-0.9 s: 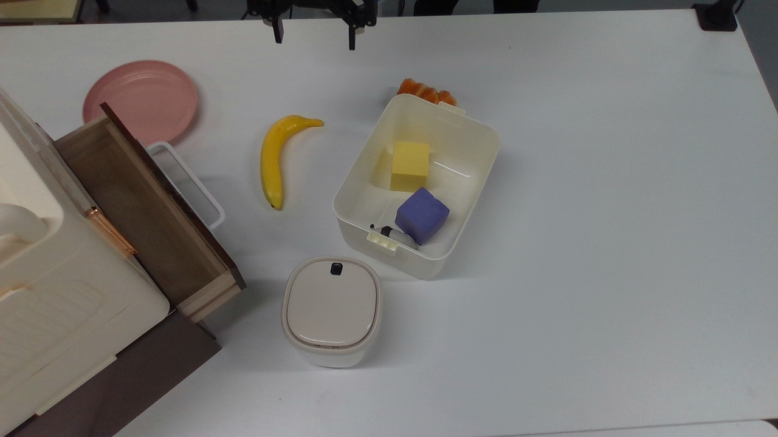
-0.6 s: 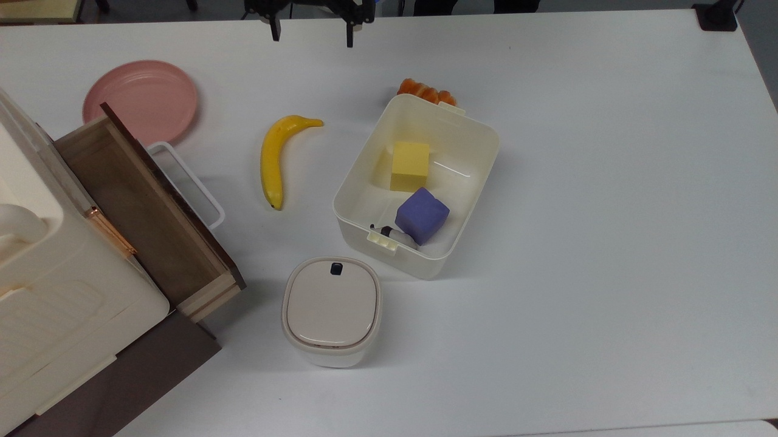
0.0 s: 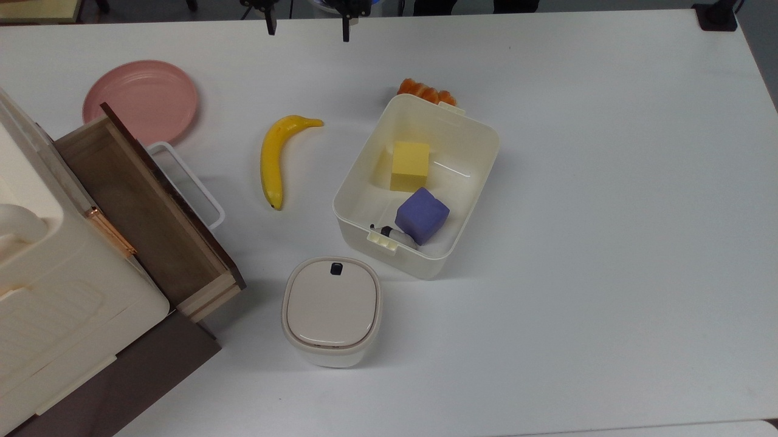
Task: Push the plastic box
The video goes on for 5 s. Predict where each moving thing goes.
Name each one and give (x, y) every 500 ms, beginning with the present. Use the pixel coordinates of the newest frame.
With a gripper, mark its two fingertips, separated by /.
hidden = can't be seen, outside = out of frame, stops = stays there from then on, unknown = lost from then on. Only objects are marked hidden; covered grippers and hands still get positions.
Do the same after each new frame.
translucent plastic box: (417, 185) (417, 185) (417, 185) (417, 185) (417, 185) (417, 185) (417, 185) (417, 185) (424, 191) (436, 200) (450, 210)
yellow cube: (410, 166) (410, 166) (410, 166) (410, 166) (410, 166) (410, 166) (410, 166) (410, 166) (420, 171) (434, 178) (449, 188)
purple cube: (422, 216) (422, 216) (422, 216) (422, 216) (422, 216) (422, 216) (422, 216) (422, 216) (427, 222) (437, 230) (449, 241)
small panda toy: (395, 237) (395, 237) (395, 237) (395, 237) (395, 237) (395, 237) (395, 237) (395, 237) (397, 241) (406, 247) (416, 257)
gripper: (277, 32)/(343, 38) (278, 31)/(344, 37) (285, 28)/(351, 32) (297, 34)/(362, 27) (293, 73)/(342, 43) (296, 110)/(336, 76) (323, 146)/(354, 109) (330, 153)/(360, 116) (347, 167)/(378, 133) (365, 175)/(397, 142) (373, 188)/(406, 156)

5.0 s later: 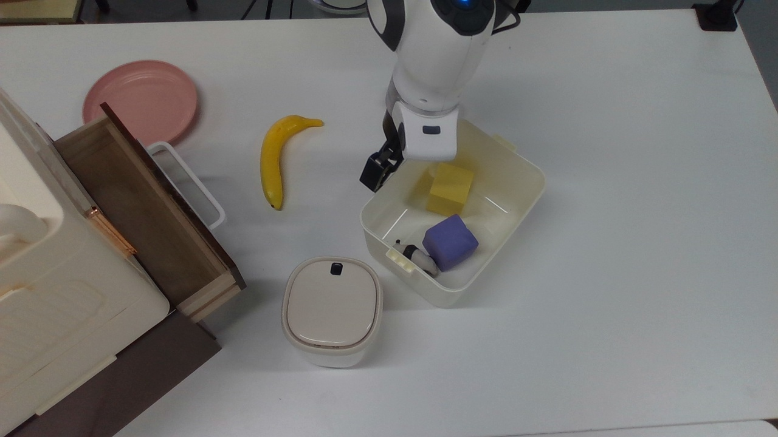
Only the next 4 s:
translucent plastic box: (451, 211) (466, 222) (473, 226) stops
yellow cube: (450, 189) (464, 196) (469, 201) stops
purple cube: (450, 242) (464, 251) (469, 256) stops
small panda toy: (417, 257) (431, 267) (436, 271) stops
gripper: (374, 189)/(407, 157) (392, 194)/(425, 162) (397, 199)/(429, 166) (346, 145)/(392, 119) (324, 55)/(390, 56) (304, 53)/(369, 61) (301, 45)/(365, 53) stops

